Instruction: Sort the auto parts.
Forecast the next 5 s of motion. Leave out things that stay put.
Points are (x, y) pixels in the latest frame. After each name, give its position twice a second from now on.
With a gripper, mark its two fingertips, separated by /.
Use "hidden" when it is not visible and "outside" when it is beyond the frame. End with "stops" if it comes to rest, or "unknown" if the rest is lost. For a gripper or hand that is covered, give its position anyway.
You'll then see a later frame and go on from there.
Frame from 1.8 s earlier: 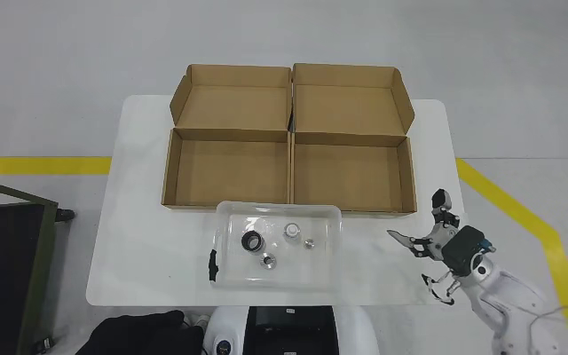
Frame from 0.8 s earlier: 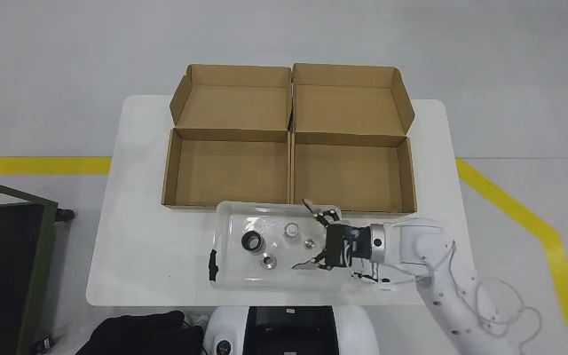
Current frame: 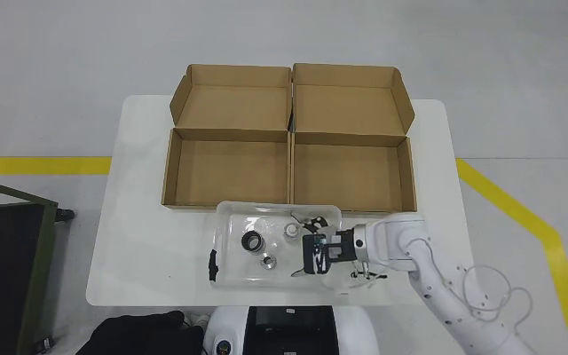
small white bottle: (292, 232) (292, 232) (292, 232) (292, 232) (292, 214) (292, 193) (306, 164) (320, 141) (322, 135) (323, 140) (317, 177)
robot's right gripper: (294, 278)/(291, 215) (293, 269)/(291, 217) (287, 257)/(287, 217) (287, 242)/(287, 223) (280, 237)/(281, 218) (278, 217)/(281, 195) (303, 169)/(311, 144) (314, 147)/(324, 120) (313, 147)/(323, 120) (314, 150)/(323, 126) (309, 185)/(316, 166)

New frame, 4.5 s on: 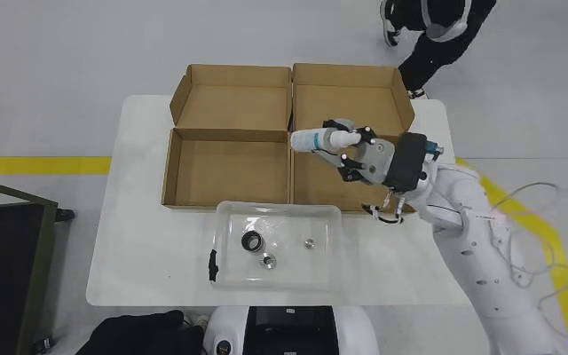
small white bottle: (323, 140) (317, 177) (324, 177) (326, 171) stops
robot's right gripper: (314, 150)/(323, 126) (309, 185)/(316, 166) (316, 183)/(322, 167) (318, 176)/(324, 161) (316, 175)/(322, 160) (309, 185)/(324, 148) (302, 178)/(325, 122) (283, 226)/(296, 159) (288, 274)/(290, 205) (301, 287)/(299, 223) (307, 270)/(305, 222)

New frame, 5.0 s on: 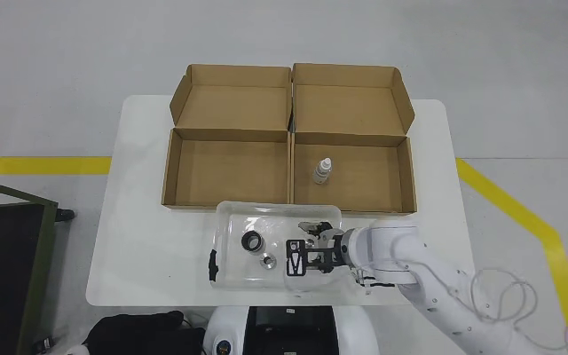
small silver metal plug: (309, 244) (309, 244) (309, 244) (302, 241) (281, 218) (272, 162) (298, 104) (335, 91) (340, 106) (337, 141) (342, 163)
robot's right gripper: (307, 270)/(305, 222) (307, 263)/(305, 227) (308, 255)/(305, 230) (306, 244)/(305, 236) (275, 225)/(274, 216) (257, 179)/(260, 168) (298, 100)/(306, 87) (343, 78)/(354, 63) (341, 105)/(350, 90) (326, 149)/(330, 139) (350, 172)/(354, 163)

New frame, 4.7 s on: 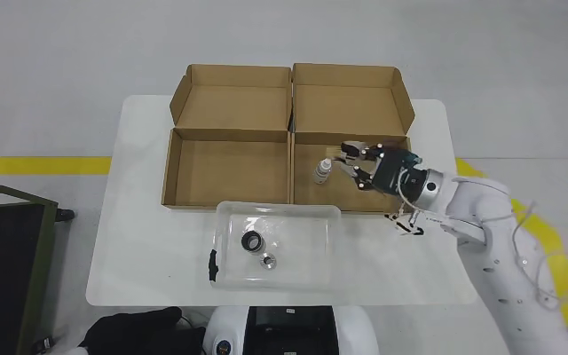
small silver metal plug: (339, 154) (344, 168) (349, 183) (349, 187) (346, 186) (343, 185) (343, 185) hidden hidden (343, 185) (343, 185)
robot's right gripper: (334, 159)/(339, 149) (362, 177)/(366, 169) (351, 192)/(355, 185) (341, 189)/(344, 182) (339, 188)/(342, 179) (330, 189)/(342, 158) (326, 186)/(343, 142) (290, 223)/(299, 165) (262, 272)/(257, 213) (272, 278)/(265, 238) (281, 286)/(273, 244)

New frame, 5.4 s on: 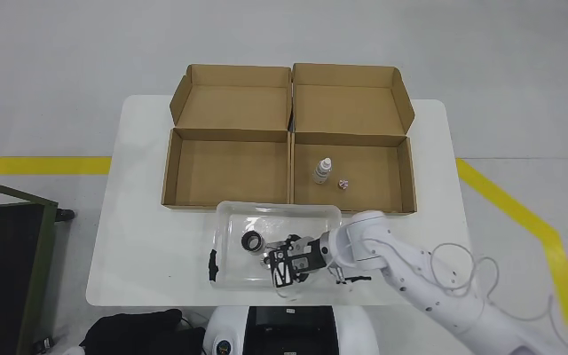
silver metal bushing: (268, 261) (268, 261) (267, 258) (261, 253) (252, 247) (248, 200) (250, 181) (269, 164) (288, 152) (297, 152) (279, 168)
robot's right gripper: (278, 282)/(271, 244) (270, 279)/(264, 249) (268, 269)/(264, 248) (263, 270)/(258, 250) (252, 259)/(248, 237) (242, 215)/(243, 191) (242, 197)/(244, 169) (255, 181)/(259, 149) (278, 169)/(285, 132) (291, 167)/(300, 129) (268, 180)/(271, 150)

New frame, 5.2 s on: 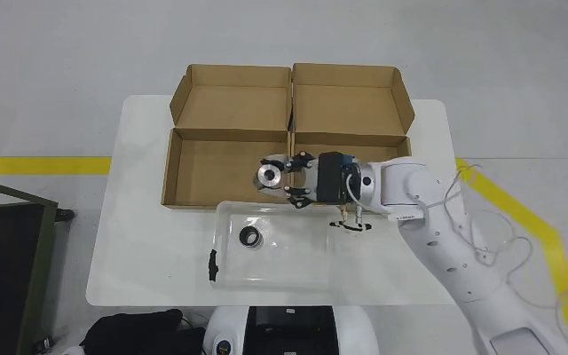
silver metal bushing: (267, 177) (258, 195) (262, 185) (264, 180) (264, 183) (264, 187) stops
robot's right gripper: (259, 191)/(262, 163) (251, 208)/(253, 186) (257, 192)/(261, 173) (257, 190)/(261, 171) (258, 194)/(261, 176) (260, 197)/(261, 180) (262, 198)/(263, 181) (262, 200)/(263, 179) (254, 186)/(255, 159) (233, 212)/(232, 179) (235, 259)/(232, 224)

